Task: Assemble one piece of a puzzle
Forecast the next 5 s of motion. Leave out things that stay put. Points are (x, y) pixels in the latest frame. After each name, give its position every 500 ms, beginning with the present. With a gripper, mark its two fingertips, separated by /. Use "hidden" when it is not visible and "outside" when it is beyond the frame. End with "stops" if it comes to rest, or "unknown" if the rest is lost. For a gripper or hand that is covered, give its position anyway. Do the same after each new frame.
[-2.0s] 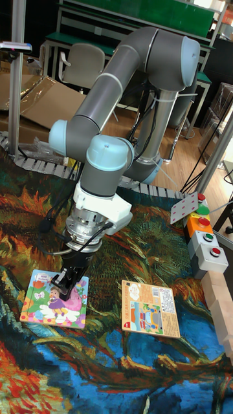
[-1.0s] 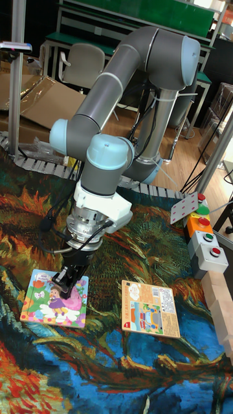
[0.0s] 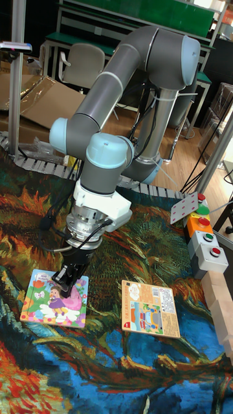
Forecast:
black two-finger gripper: (64, 297)/(66, 295) (64, 296)/(65, 294) (64, 296)/(65, 294) (67, 295)/(68, 293) (73, 295)/(74, 293) (78, 295)/(80, 293) (83, 295)/(85, 293) (87, 296)/(89, 293) (90, 296)/(91, 294) stops

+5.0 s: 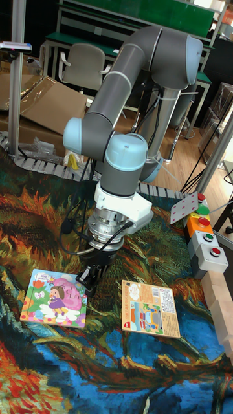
black two-finger gripper: (89, 297)/(91, 294) (89, 297)/(90, 295) (88, 297)/(90, 295) (88, 297)/(90, 295) (88, 297)/(89, 295) (86, 296)/(88, 294) (85, 295)/(87, 293) (84, 293)/(86, 291) (81, 294)/(83, 292) (73, 297)/(75, 295) (66, 300)/(67, 298)

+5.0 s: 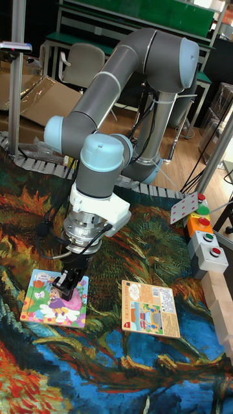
black two-finger gripper: (66, 300)/(67, 298) (67, 300)/(69, 298) (68, 300)/(70, 298) (69, 300)/(71, 298) (70, 300)/(71, 298) (71, 297)/(72, 295) (72, 295)/(74, 293) (74, 292)/(75, 290) (72, 293)/(74, 291) (71, 293)/(73, 291) (70, 293)/(72, 291)

